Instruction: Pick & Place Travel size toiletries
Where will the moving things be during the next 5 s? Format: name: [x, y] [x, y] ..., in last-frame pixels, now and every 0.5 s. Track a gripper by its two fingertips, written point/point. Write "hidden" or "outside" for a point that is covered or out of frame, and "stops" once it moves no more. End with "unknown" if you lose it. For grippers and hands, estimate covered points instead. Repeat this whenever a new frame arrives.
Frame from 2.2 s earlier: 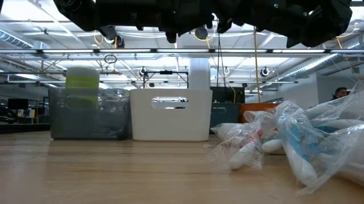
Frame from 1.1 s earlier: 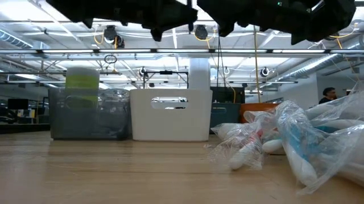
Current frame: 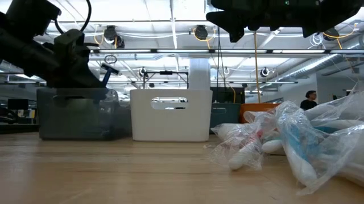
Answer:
dark blue disposable razor: [105, 83] [105, 83] [99, 120] [98, 130] stops
robot's left gripper: [109, 97]/[110, 93] [109, 97]/[110, 92] [112, 94]/[114, 80] [111, 58]/[108, 46] [88, 66]/[86, 61] [103, 49]/[100, 42] [111, 49]/[111, 45] [118, 48]/[119, 45] [120, 51]/[121, 49] stops
robot's right gripper: [213, 4]/[207, 16] [212, 4]/[207, 16] [212, 5]/[207, 16] [213, 5]/[207, 17] outside/[218, 10] outside/[294, 14] outside outside [318, 107]/[318, 107] [291, 79]/[290, 87] [331, 109]/[333, 115]

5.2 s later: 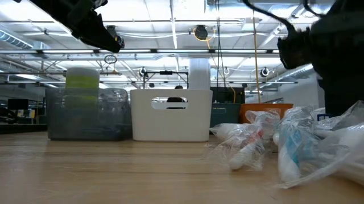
dark blue disposable razor: [324, 121] [325, 122] [326, 127] [313, 99] [277, 71] [209, 40] [190, 21] [190, 19] [191, 18] stops
wrapped red and white toothbrush: [249, 144] [249, 144] [250, 144] [240, 143] [234, 142] stops
wrapped blue and white toothbrush: [293, 147] [292, 147] [287, 148] [292, 158] [296, 164] stops
green and white toothbrush: [296, 137] [296, 138] [295, 139] [276, 140] [266, 140] stops
robot's left gripper: [120, 51]/[121, 50] [121, 51]/[122, 49] [120, 51]/[122, 49] [120, 51]/[122, 49] [121, 51]/[122, 49] [140, 31]/[140, 24] [176, 7]/outside [185, 6]/outside [188, 3]/outside [189, 5]/outside [188, 1]/outside
robot's right gripper: [330, 117]/[333, 122] [320, 141]/[324, 144] [322, 142]/[322, 143] [313, 108]/[314, 110] [270, 67]/[271, 69] [208, 39]/[208, 40] [188, 19]/[188, 20] [188, 19]/[188, 21] [188, 18]/[188, 19] [187, 9]/[187, 10] [187, 9]/[187, 11]

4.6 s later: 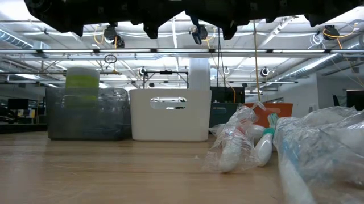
dark blue disposable razor: [192, 16] [192, 16] [192, 16] [192, 17] [192, 18] [192, 18] [189, 21] [169, 26] [111, 62] [98, 88] [98, 95]
robot's left gripper: [188, 4]/outside outside outside outside [191, 5]/outside [192, 9]/outside [191, 2]/[190, 2] [174, 12]/[174, 12] [120, 56]/[120, 56] [111, 80]/[112, 78] [108, 83]/[111, 71]
robot's right gripper: [187, 8]/[187, 10] [187, 9]/[187, 11] [187, 10]/[187, 12] [187, 10]/[187, 12] [187, 11]/[187, 13] [187, 13]/[187, 15] [187, 15]/[187, 18] [194, 17]/[194, 31] [204, 17]/[204, 30] stops

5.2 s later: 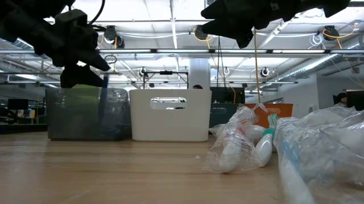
dark blue disposable razor: [103, 102] [97, 110] [91, 118] [85, 126] stops
plastic-wrapped white toiletry: [331, 119] [331, 119] [331, 119] [331, 119] [330, 119] [326, 125] [304, 126] [304, 126] [304, 126] [304, 126] hidden
wrapped blue and white toothbrush: [296, 164] [296, 164] [296, 164] [296, 164] [295, 164] [293, 166] [286, 177] [288, 177] stops
green and white toothbrush: [266, 141] [266, 141] [266, 141] [266, 141] [266, 141] [275, 142] [264, 143] stops
robot's left gripper: [108, 85]/[110, 71] [117, 75]/[118, 62] [131, 32]/[126, 15] [128, 42]/[124, 28] [128, 43]/[124, 30] [128, 45]/[123, 32] [128, 45]/[123, 32] [128, 45]/[123, 33] [126, 53]/[122, 42] [124, 57]/[121, 47] [124, 57]/[121, 47]
robot's right gripper: [204, 16]/[203, 29] [205, 17]/[204, 30] outside [297, 58]/[292, 75] outside [342, 127]/[346, 132] [268, 62]/[269, 75] [261, 18]/[261, 26] [345, 110]/[346, 110] [311, 104]/[316, 104] [312, 135]/[321, 133]

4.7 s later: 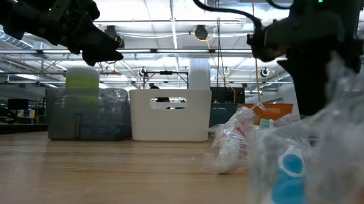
dark blue disposable razor: hidden hidden hidden [251, 49] [226, 35] [192, 16] [193, 19] [194, 22] [166, 35] [119, 56] [109, 91]
wrapped red and white toothbrush: [233, 142] [231, 142] [223, 144] [220, 145] stops
robot's left gripper: [124, 57]/[121, 47] [124, 57]/[121, 47] [124, 57]/[121, 47] [124, 57]/[121, 47] [140, 35]/[135, 20] [175, 13]/outside [206, 5]/outside [206, 2]/outside outside [136, 51]/[137, 51] [125, 76]/[125, 72]
robot's right gripper: [307, 118]/[315, 117] [312, 139]/[320, 137] [327, 139]/[328, 139] [291, 77]/[293, 78] [206, 31]/[207, 32] [192, 15]/[192, 16] [192, 16]/[192, 17] [192, 16]/[192, 17] [192, 21]/[193, 28] stops

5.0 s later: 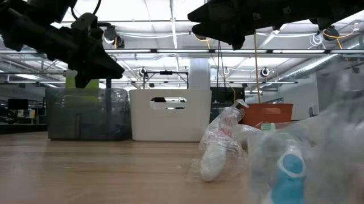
dark blue disposable razor: [109, 91] [98, 110] [89, 115] stops
plastic-wrapped white toiletry: [304, 130] [304, 130] [304, 130] [304, 130] [304, 130] [290, 119] [237, 47] [204, 42] [189, 55] [181, 71] [175, 113]
robot's left gripper: [125, 76]/[125, 72] [126, 72]/[126, 59] [133, 30]/[131, 16] [130, 38]/[131, 30] [129, 42]/[130, 34] [129, 43]/[130, 35] [130, 41]/[130, 31] [130, 41]/[130, 31] [136, 33]/[132, 20] [145, 41]/[142, 29] [145, 41]/[142, 30]
robot's right gripper: [191, 19]/[194, 30] [193, 27]/[196, 37] [235, 39]/[238, 46] [309, 104]/[313, 107] [326, 131]/[329, 133] [316, 124]/[316, 124] [239, 36]/[239, 36] [207, 46]/[207, 46] [195, 49]/[195, 49] [190, 51]/[191, 60] [191, 42]/[192, 59]

